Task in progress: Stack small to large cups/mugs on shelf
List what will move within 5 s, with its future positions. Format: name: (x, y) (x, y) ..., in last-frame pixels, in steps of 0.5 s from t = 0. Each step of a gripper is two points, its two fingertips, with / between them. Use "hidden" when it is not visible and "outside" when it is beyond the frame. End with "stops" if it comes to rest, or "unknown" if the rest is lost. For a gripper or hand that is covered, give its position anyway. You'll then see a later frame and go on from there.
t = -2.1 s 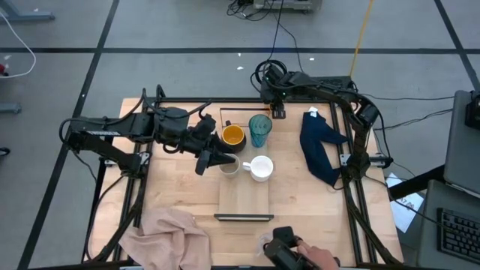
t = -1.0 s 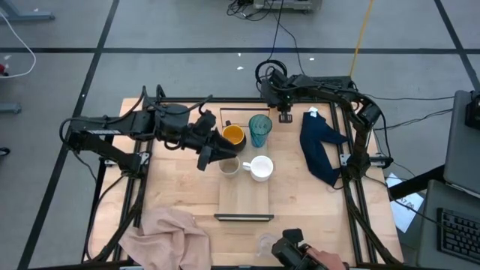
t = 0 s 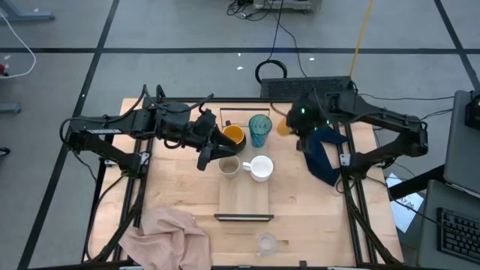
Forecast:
small orange cup: (286, 127) (275, 162) (265, 187) (262, 194) (262, 195) hidden (260, 197) hidden hidden hidden hidden
robot's left gripper: (236, 144)/(236, 153) (233, 146)/(234, 155) (229, 149)/(230, 158) (225, 151)/(225, 161) (223, 151)/(223, 161) (222, 152)/(223, 162) (221, 152)/(221, 162) (220, 153)/(221, 163) (220, 154)/(220, 164) stops
robot's right gripper: (290, 134)/(290, 134) (282, 170)/(282, 170) (273, 193)/(273, 193) (269, 201)/(269, 201) (270, 202)/(270, 202) (272, 205)/(272, 205) (270, 207)/(270, 207) (268, 204)/(268, 204) (270, 208)/(269, 208) (267, 210)/(265, 207) (267, 210)/(262, 204)

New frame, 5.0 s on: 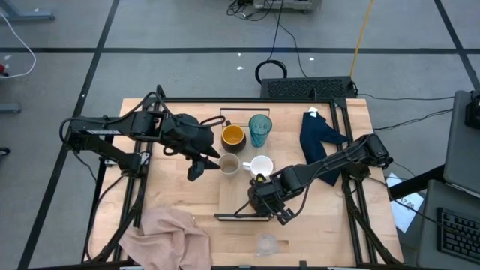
robot's left gripper: (219, 157)/(220, 167) (219, 157)/(220, 167) (219, 157)/(220, 167) (232, 149)/(234, 157) (236, 144)/(239, 151) (236, 145)/(239, 152) (236, 151)/(237, 159) (229, 162)/(228, 171) stops
robot's right gripper: (267, 210)/(262, 204) (266, 208)/(261, 202) (277, 205)/(274, 198) (293, 227)/(287, 221) (288, 239)/(281, 234) (292, 247)/(287, 241) (288, 246)/(289, 238) (272, 254)/(275, 249) (276, 251)/(280, 247) (286, 248)/(291, 243) (285, 246)/(290, 244)

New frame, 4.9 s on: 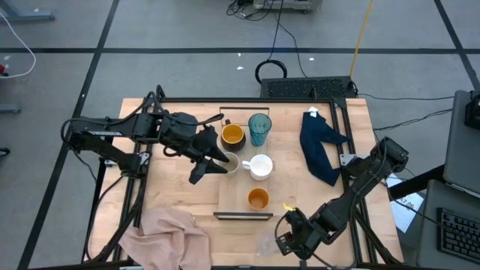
clear plastic cup: (267, 245) (267, 245) (267, 245) (267, 245) (265, 246) (264, 246) (261, 248) (259, 249) (257, 237) (255, 216) (253, 195)
robot's right gripper: (287, 245)/(293, 243) (279, 240)/(285, 239) (278, 243)/(283, 243) (276, 243)/(282, 244) (269, 246)/(274, 247) (271, 245)/(276, 245) (271, 244)/(276, 244) (266, 250)/(270, 250) (271, 252)/(271, 252) (274, 250)/(274, 250) (267, 196)/(267, 196)

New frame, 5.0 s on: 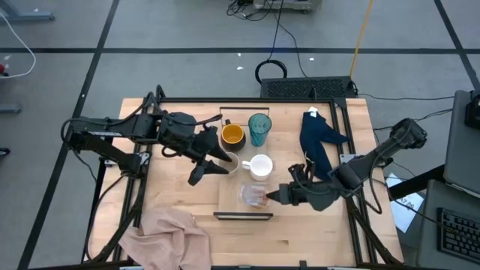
clear plastic cup: (253, 195) (243, 177) (239, 168) (235, 161) (235, 161) (236, 162) (236, 165) stops
robot's left gripper: (231, 162)/(229, 173) (233, 163)/(229, 175) (234, 161)/(230, 174) (235, 163)/(232, 176) (236, 161)/(233, 175) (237, 169)/(234, 182) (237, 169)/(234, 182) (238, 167)/(235, 181) (240, 168)/(238, 181) (238, 173)/(238, 174) (237, 172)/(237, 173)
robot's right gripper: (267, 196)/(267, 196) (255, 179)/(255, 179) (252, 169)/(252, 169) (246, 163)/(246, 163) (246, 167)/(246, 167) stops

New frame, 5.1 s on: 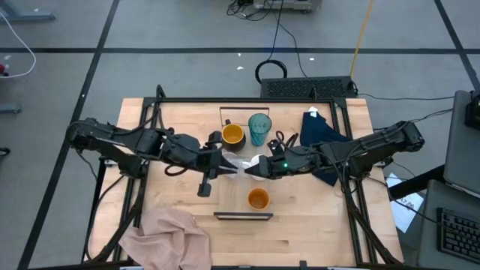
clear plastic cup: (235, 168) (233, 178) (224, 173) (222, 167) (207, 162) (209, 174) (206, 182) (210, 188) (218, 193) (225, 198) (227, 200)
robot's left gripper: (237, 171)/(237, 173) (235, 173)/(235, 175) (227, 168)/(227, 169) (222, 155)/(222, 156) (198, 149)/(198, 150) (202, 164)/(201, 165) (197, 174)/(196, 174) (202, 181)/(202, 182) (213, 186)/(213, 187) (225, 192)/(225, 193) (225, 194)/(224, 195)
robot's right gripper: (245, 170)/(246, 170) (243, 168)/(247, 170) (249, 167)/(252, 167) (255, 164)/(258, 163) (259, 162)/(262, 162) (260, 161)/(262, 161) (260, 156)/(263, 157) stops

